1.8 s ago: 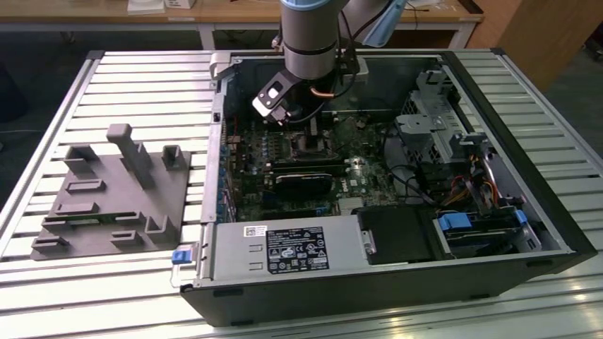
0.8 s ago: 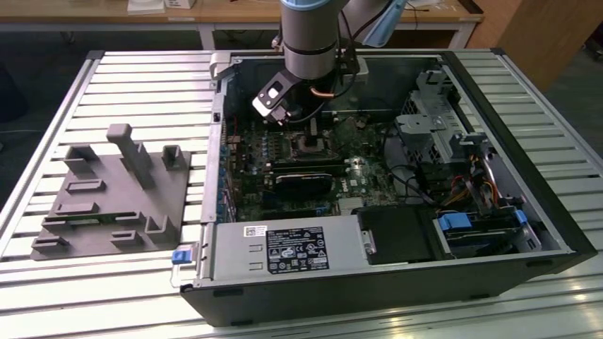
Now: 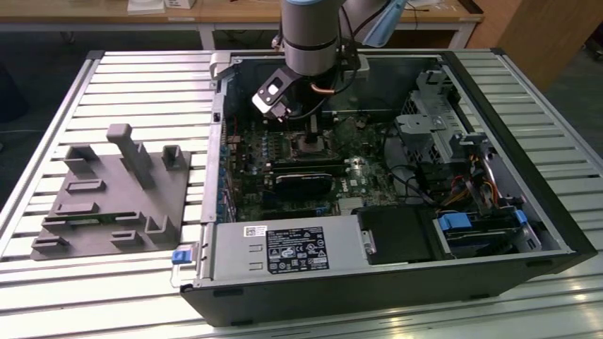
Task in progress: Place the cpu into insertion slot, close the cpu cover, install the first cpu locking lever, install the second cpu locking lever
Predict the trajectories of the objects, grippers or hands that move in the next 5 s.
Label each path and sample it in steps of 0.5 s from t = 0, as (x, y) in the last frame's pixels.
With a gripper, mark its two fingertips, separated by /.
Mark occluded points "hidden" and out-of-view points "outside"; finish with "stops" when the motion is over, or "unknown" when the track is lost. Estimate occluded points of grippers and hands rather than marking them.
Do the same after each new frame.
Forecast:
gripper: (312, 147)/(312, 147) (313, 143)/(313, 142) (313, 139)/(313, 138) (314, 134)/(314, 134) (314, 133)/(314, 132) (316, 133)/(316, 132) (316, 133)/(316, 132) (316, 133)/(316, 132) (316, 133)/(316, 132) (318, 133)/(318, 132) (321, 132)/(321, 132)

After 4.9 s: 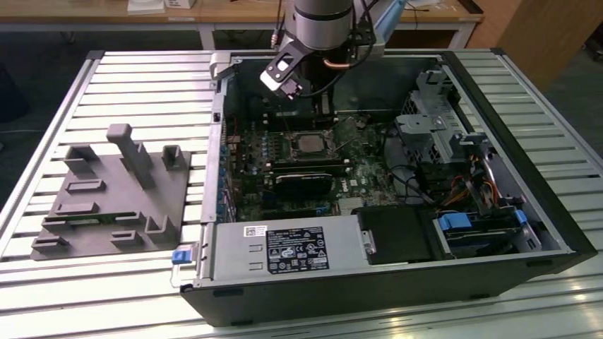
gripper: (321, 132)/(321, 132) (322, 132)/(322, 131) (322, 128)/(322, 128) (322, 128)/(322, 127) (325, 127)/(325, 127) (329, 127)/(329, 127) (333, 127)/(333, 127) (337, 127)/(337, 127) (342, 126)/(342, 126) (347, 126)/(347, 126) (354, 126)/(354, 125)

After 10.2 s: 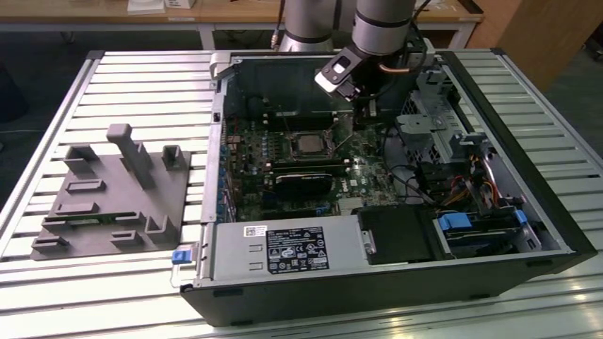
metal CPU socket cover: (340, 132) (338, 130) (336, 130) (334, 129) (331, 129) (329, 129) (326, 129) (323, 130) (320, 130) (317, 132) (314, 134)
gripper: (356, 134)/(356, 134) (353, 134)/(353, 134) (350, 134)/(350, 134) (346, 135)/(346, 134) (343, 135)/(343, 135) (340, 135)/(340, 135) (337, 135)/(337, 135) (333, 136)/(333, 135) (330, 136)/(330, 136) (326, 137)/(325, 137) (323, 139)/(322, 138)

